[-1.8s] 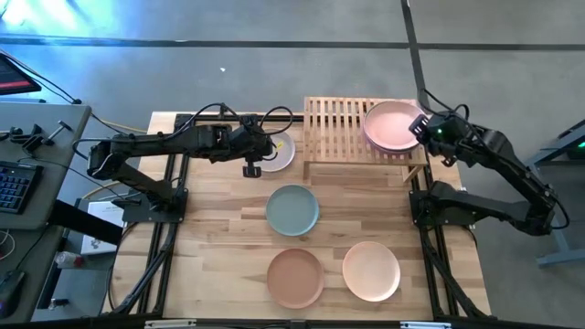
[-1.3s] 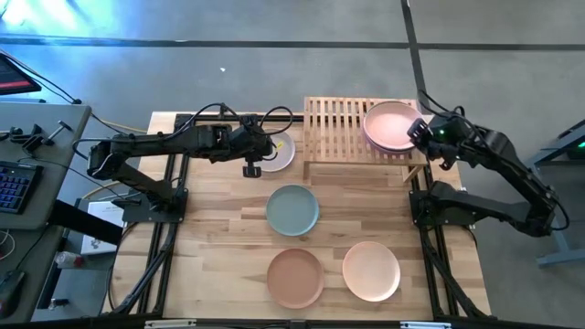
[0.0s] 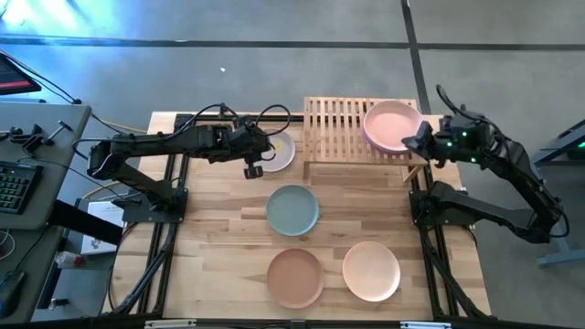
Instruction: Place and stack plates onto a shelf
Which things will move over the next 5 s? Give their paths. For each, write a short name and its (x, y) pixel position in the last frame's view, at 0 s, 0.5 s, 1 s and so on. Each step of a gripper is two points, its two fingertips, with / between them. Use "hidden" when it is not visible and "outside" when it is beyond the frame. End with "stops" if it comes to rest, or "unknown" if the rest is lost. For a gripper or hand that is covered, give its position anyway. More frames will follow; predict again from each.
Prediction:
white plate: (271, 151) (271, 151) (271, 151) (271, 151) (271, 150) (271, 150) (265, 144) (257, 121) (254, 102) (271, 107) (288, 112)
robot's left gripper: (262, 142)/(263, 148) (258, 157)/(261, 162) (257, 161)/(259, 166) (262, 164)/(261, 169) (262, 170)/(261, 174) (262, 172)/(262, 174) (257, 170)/(257, 170) (245, 151)/(245, 151) (248, 126)/(248, 126) (263, 116)/(263, 117) (278, 130)/(278, 130)
robot's right gripper: (400, 141)/(403, 144) (399, 117)/(397, 114) (395, 120)/(393, 116) (386, 130)/(385, 127) (385, 133)/(384, 130) (385, 133)/(384, 130) (385, 128)/(384, 125) (385, 121)/(386, 119) (381, 113)/(383, 112) (364, 110)/(365, 109) (362, 97)/(363, 95)

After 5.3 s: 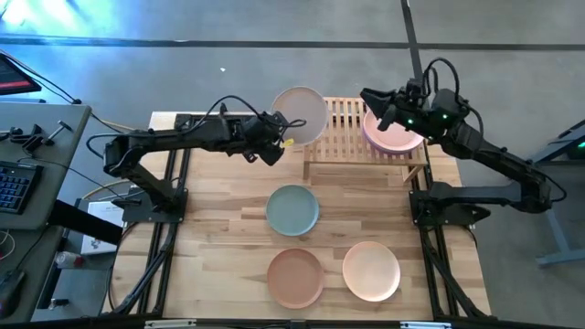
white plate: (299, 115) (296, 118) (294, 120) (295, 117) (298, 112) (299, 113) (301, 117) (311, 117) (321, 116) (329, 117) (331, 123)
robot's right gripper: (361, 93)/(363, 90) (348, 83)/(353, 80) (332, 94)/(338, 92) (323, 108)/(328, 106) (322, 109)/(328, 107) (325, 108)/(326, 108) (326, 109)/(326, 109) (338, 103)/(338, 103) (350, 93)/(350, 93) (346, 101)/(346, 101) (348, 103)/(348, 103)

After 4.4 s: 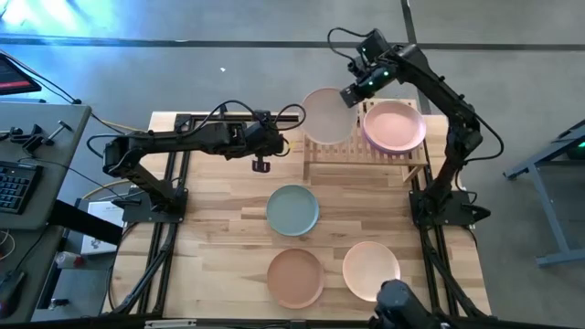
robot's left gripper: (274, 136)/(274, 141) (274, 136)/(274, 141) (275, 136)/(275, 140) (275, 136)/(275, 140) (272, 143)/(273, 147) (266, 172)/(269, 175) (266, 185)/(269, 188) (269, 188)/(272, 191) (270, 193)/(273, 196) (270, 197)/(272, 199) (272, 201)/(272, 201)
robot's right gripper: (347, 99)/(347, 99) (346, 104)/(346, 104) (346, 105)/(346, 105) (347, 105)/(348, 104) (343, 104)/(347, 102) (344, 99)/(347, 97) (338, 112)/(340, 108) stops

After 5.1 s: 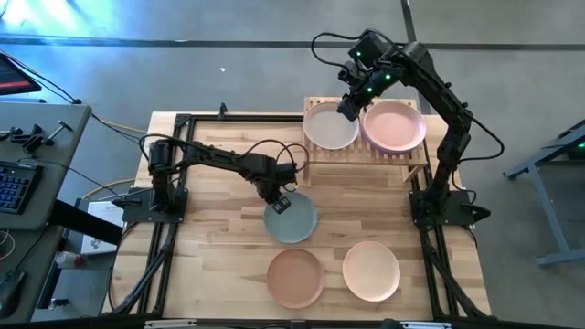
teal plate: (290, 217) (276, 210) (266, 186) (274, 164) (289, 145) (297, 137) (299, 135) (305, 129) (313, 119) (322, 110) (325, 106)
robot's left gripper: (272, 201)/(272, 202) (260, 191)/(260, 191) (243, 170)/(244, 170) (252, 143)/(252, 143) (265, 129)/(265, 129) (271, 124)/(271, 124) (272, 123)/(272, 123) (273, 126)/(276, 128) stops
robot's right gripper: (338, 112)/(340, 108) (337, 113)/(340, 109) (329, 107)/(332, 103) (319, 113)/(321, 108) (316, 119)/(319, 114) (315, 123)/(317, 118) (318, 119)/(318, 119) (318, 120)/(319, 120) (324, 119)/(324, 119) (336, 100)/(336, 100) (348, 90)/(348, 90)

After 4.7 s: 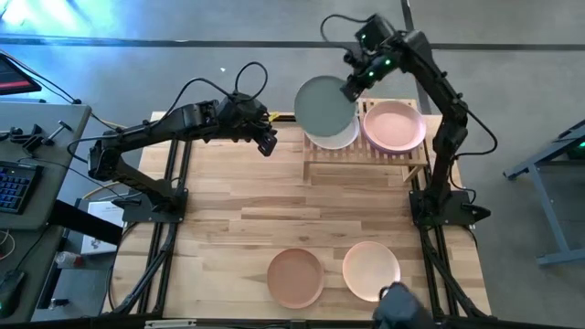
teal plate: (325, 106) (325, 106) (325, 105) (329, 111) (334, 118) (333, 117) (334, 118) (333, 120) stops
robot's left gripper: (272, 128)/(276, 132) (272, 127)/(276, 131) (272, 127)/(276, 131) (271, 128)/(276, 132) (272, 128)/(276, 132) (272, 128)/(276, 132) (272, 128)/(276, 132) (272, 128)/(276, 132) (269, 145)/(273, 149) (275, 172)/(278, 177) (277, 189)/(280, 194)
robot's right gripper: (343, 91)/(343, 91) (343, 94)/(343, 94) (344, 93)/(344, 93) (347, 97)/(347, 97) (352, 105)/(352, 105) (352, 105)/(352, 105) (352, 105)/(353, 105) (352, 105)/(355, 103) (345, 113)/(348, 112) (345, 130)/(347, 128) (348, 168)/(351, 164)

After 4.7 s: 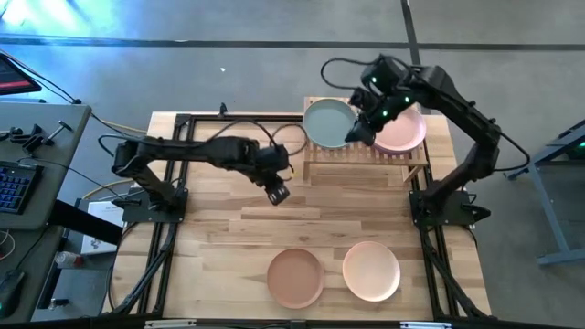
robot's right gripper: (346, 141)/(348, 138) (351, 190)/(355, 186) (357, 250)/(361, 245) (367, 280)/(370, 274) (371, 301)/(374, 294) (368, 287)/(370, 280) (374, 264)/(376, 259) (360, 284)/(362, 279) (355, 294)/(357, 289) stops

